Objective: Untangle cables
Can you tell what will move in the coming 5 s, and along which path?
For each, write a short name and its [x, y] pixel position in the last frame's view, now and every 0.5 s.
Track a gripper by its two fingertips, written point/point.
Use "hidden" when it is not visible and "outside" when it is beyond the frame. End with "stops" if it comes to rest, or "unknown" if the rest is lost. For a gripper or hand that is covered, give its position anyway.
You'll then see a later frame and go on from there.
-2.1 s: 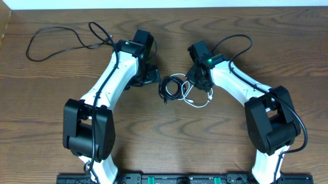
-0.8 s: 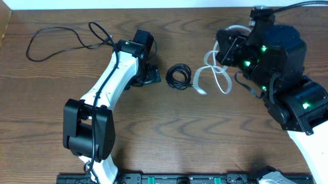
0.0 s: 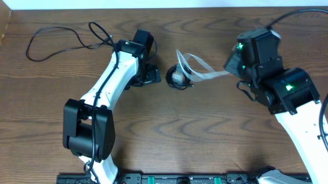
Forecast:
white cable: [195, 69] [218, 51] [249, 102] [195, 79] [188, 87] [183, 102] [163, 107] [136, 115] [136, 116] [136, 116] [137, 112]
left gripper: [154, 78]/[143, 77] [154, 78]/[143, 77] [154, 78]/[143, 77] [154, 78]/[143, 77] [153, 82]/[132, 87] [138, 79]/[114, 94] [126, 87]/[105, 104] [126, 95]/[105, 110] [125, 108]/[108, 121] [123, 117]/[107, 129] [117, 120]/[114, 123]
right gripper: [228, 70]/[230, 73] [213, 63]/[214, 67] [230, 73]/[231, 76] [221, 75]/[222, 78] [209, 79]/[211, 82] [194, 86]/[195, 89] [160, 91]/[163, 93] [149, 92]/[153, 99] [161, 87]/[165, 99] stops

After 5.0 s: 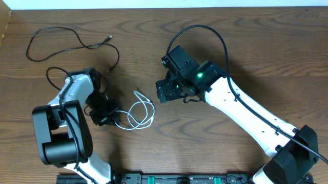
white cable: [137, 112] [129, 98] [107, 73] [91, 45] [45, 64] [80, 34] [51, 76] [32, 78] [32, 80] [29, 82] [18, 85]
left gripper: [117, 120]/[114, 123] [112, 94]/[110, 97] [92, 62]/[89, 64] [71, 35]/[68, 38] [50, 40]/[47, 42] [55, 32]/[53, 34] [40, 69]/[38, 72] [19, 75]/[16, 78] [32, 74]/[29, 76] [43, 74]/[40, 77] [47, 81]/[43, 83]

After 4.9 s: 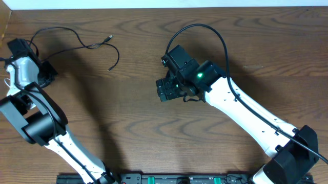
long black bundled cable: [179, 77] [179, 77] [179, 77] [179, 77] [179, 77] [179, 77] [179, 77] [179, 77] [180, 77] [186, 75] [187, 68]
left gripper: [47, 81]/[43, 83] [47, 81]/[43, 83] [44, 83]/[40, 85] [34, 81]/[27, 86] [52, 44]/[36, 58] [111, 54]/[90, 63] [147, 61]/[123, 67] stops
right gripper: [161, 86]/[166, 99] [161, 86]/[166, 99] [161, 86]/[166, 99] [161, 87]/[166, 99] [161, 87]/[166, 100] [184, 73]/[186, 87] [194, 63]/[194, 77] [188, 68]/[189, 79] [186, 73]/[187, 79] [188, 73]/[189, 77] [188, 68]/[189, 73]

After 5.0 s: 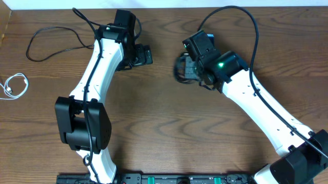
long black bundled cable: [187, 68] [182, 68] [181, 72] [183, 71] [182, 71] [179, 72] [178, 77] [180, 81] [192, 81] [189, 96] [187, 91]
left gripper: [146, 61]/[123, 66] [146, 61]/[123, 66] [146, 61]/[123, 66] [161, 65]/[138, 71] [172, 68]/[152, 74] [173, 72]/[162, 77] [167, 75]/[164, 77] [170, 73]/[168, 75] [183, 67]/[181, 70] stops
right gripper: [188, 68]/[189, 73] [187, 68]/[188, 73] [186, 70]/[187, 74] [188, 69]/[189, 73] [188, 68]/[189, 72] [187, 68]/[188, 72] [190, 66]/[190, 76] [188, 64]/[188, 80] [185, 70]/[186, 86] [196, 76]/[195, 90] [192, 76]/[191, 90]

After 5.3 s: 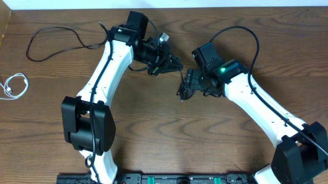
long black bundled cable: [186, 88] [184, 94] [190, 90] [190, 88] [175, 96] [165, 102] [165, 102] [165, 102] [170, 101] [190, 77] [207, 89]
left gripper: [183, 66]/[181, 68] [185, 65]/[184, 68] [171, 71]/[169, 73] [152, 78]/[149, 80] [144, 81]/[141, 82] [139, 83]/[136, 84] [139, 82]/[136, 83] [139, 82]/[136, 83] [139, 82]/[136, 83] [142, 83]/[139, 84] [161, 80]/[149, 83]
right gripper: [190, 77]/[188, 90] [192, 85]/[191, 92] [199, 83]/[199, 87] [217, 76]/[217, 81] [246, 74]/[245, 82] [240, 70]/[240, 79] [197, 74]/[198, 84] [174, 88]/[175, 97] [188, 88]/[189, 92] [213, 62]/[215, 65] [213, 70]/[214, 73]

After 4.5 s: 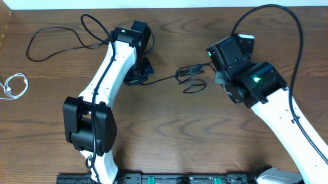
long black bundled cable: [190, 77] [207, 89] [199, 91] [186, 86] [183, 87] [183, 85] [184, 83] [187, 84] [184, 83] [187, 84] [193, 83]
left gripper: [142, 83]/[139, 84] [161, 80]/[149, 83] [177, 78]/[161, 82] [183, 81]/[170, 85] [179, 83]/[174, 85] [180, 80]/[171, 86] [183, 77]/[167, 88] [188, 78]/[172, 90] [187, 82]/[174, 91] [164, 89]/[159, 92] [152, 89]/[149, 91]
right gripper: [213, 62]/[215, 65] [213, 70]/[214, 73] [204, 66]/[206, 69] [193, 52]/[194, 56] [196, 53]/[197, 57] [199, 57]/[200, 60] [201, 60]/[203, 63] [198, 60]/[200, 63] [202, 60]/[204, 64] [227, 71]/[229, 75] [252, 71]/[253, 74]

